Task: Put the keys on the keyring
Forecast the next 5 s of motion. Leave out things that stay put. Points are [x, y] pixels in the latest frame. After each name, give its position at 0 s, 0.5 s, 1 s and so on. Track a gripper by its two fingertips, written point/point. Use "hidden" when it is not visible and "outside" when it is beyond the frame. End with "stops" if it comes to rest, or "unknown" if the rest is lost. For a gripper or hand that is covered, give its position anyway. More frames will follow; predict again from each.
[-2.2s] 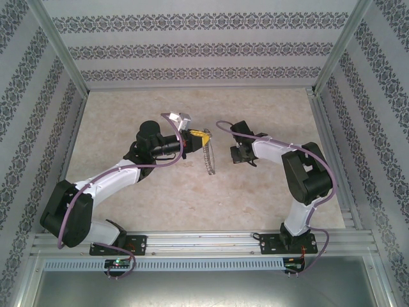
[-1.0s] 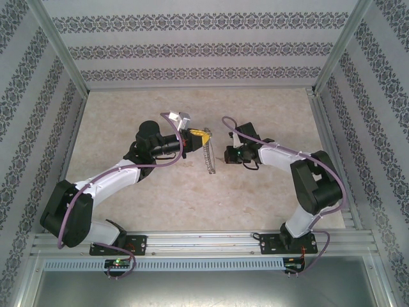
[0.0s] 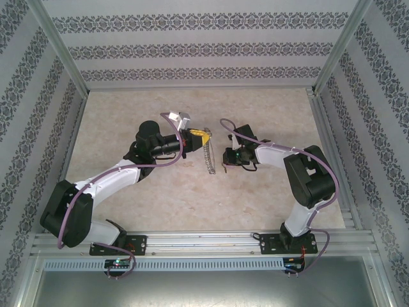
key with purple tag: [227, 166] [227, 166] [227, 166] [226, 166] [229, 161] [234, 153] [239, 149] [238, 148] [229, 150] [223, 150] [219, 147]
robot's left gripper: [208, 136]/[208, 136] [208, 136]/[208, 136] [208, 136]/[208, 136] [208, 136]/[208, 136] [209, 137]/[209, 137] [208, 137]/[208, 137] [209, 142]/[209, 142] [213, 145]/[213, 145] stops
robot's right gripper: [225, 160]/[227, 160] [225, 159]/[227, 160] [225, 159]/[227, 160] [225, 160]/[226, 161] [227, 159]/[228, 159] [236, 148]/[236, 148] [244, 142]/[245, 142] [240, 142]/[240, 142] [233, 144]/[233, 144] [223, 147]/[223, 147] [220, 143]/[220, 143]

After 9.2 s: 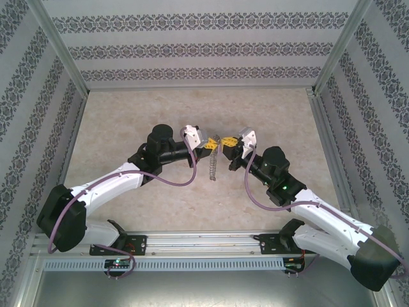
key with purple tag: [220, 146] [221, 146] [222, 145] [222, 145] [221, 144] [219, 143] [218, 142] [216, 141] [215, 141] stops
robot's left gripper: [217, 145]/[217, 145] [217, 145]/[217, 145] [217, 144]/[217, 144] [218, 143]/[218, 143] [219, 142]/[219, 142] [219, 143]/[219, 143] [210, 136]/[210, 136] stops
robot's right gripper: [222, 141]/[222, 140] [223, 140]/[223, 140] [223, 140]/[223, 140] [225, 141]/[225, 141] [224, 144]/[224, 144] [235, 146]/[242, 142] [230, 148]/[238, 143] [219, 145]/[227, 140] [213, 144]/[219, 140] [213, 142]/[213, 142] [212, 144]/[212, 144]

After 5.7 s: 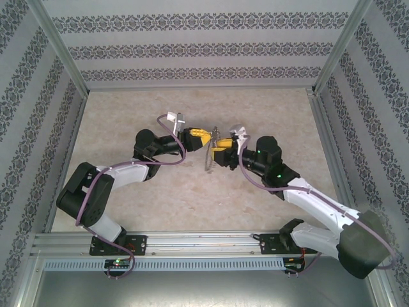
large metal keyring with clips: [211, 150] [201, 152] [208, 149] [209, 147] [209, 148] [209, 149] [206, 146] [210, 147] [210, 146] [208, 144] [206, 142]
robot's left gripper: [209, 135]/[209, 136] [208, 134]/[208, 134] [207, 133]/[207, 134] [206, 133]/[206, 133] [206, 132]/[206, 132] [206, 132]/[206, 132] [206, 132]/[206, 132] [205, 131]/[205, 133] [196, 125]/[198, 129] [196, 113]/[199, 120] [201, 120]/[203, 126]
robot's right gripper: [211, 150]/[217, 144] [222, 139]/[229, 135] [217, 130]/[221, 127] [213, 131]/[216, 128] [211, 131]/[212, 128] [209, 132]/[210, 130] [208, 133]/[208, 132] [208, 133]/[208, 133] [212, 130]/[212, 130] [208, 125]/[208, 124] [207, 125]/[207, 125]

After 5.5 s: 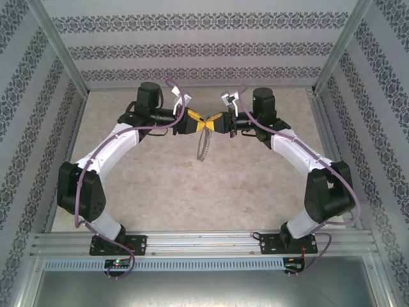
large metal keyring with clips: [204, 139] [201, 141] [202, 139] [202, 139] [202, 138] [203, 136] [203, 134] [204, 132] stops
key with purple tag: [208, 130] [206, 129] [208, 129] [208, 129] [208, 127] [207, 126] [207, 124] [208, 120] [207, 119] stops
robot's left gripper: [203, 121]/[204, 125] [204, 118]/[205, 121] [204, 118]/[205, 122] [204, 120]/[205, 122] [204, 120]/[204, 120] [203, 122]/[204, 122] [202, 113]/[202, 113] [202, 109]/[202, 109] stops
robot's right gripper: [206, 124]/[206, 124] [206, 123]/[206, 123] [207, 122]/[207, 122] [207, 122]/[207, 122] [207, 122]/[207, 122] [214, 122]/[215, 118] [216, 130]/[222, 126] [209, 130]/[217, 124] [203, 124]/[211, 118] [205, 121]/[210, 117] [206, 120]/[207, 120]

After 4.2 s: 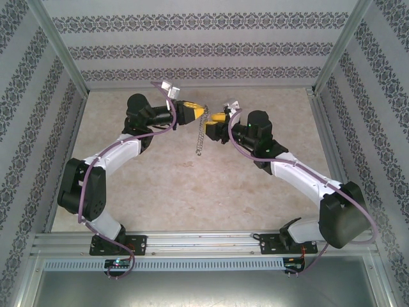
robot's right gripper: [204, 123]/[211, 118] [206, 120]/[208, 118] [206, 121]/[206, 121] [201, 123]/[201, 123] [198, 124]/[198, 124] [200, 129]/[204, 124] [219, 119]/[226, 115] [218, 103]/[222, 102] [211, 105]/[213, 104] [209, 107]/[210, 106] [208, 110]/[209, 109]

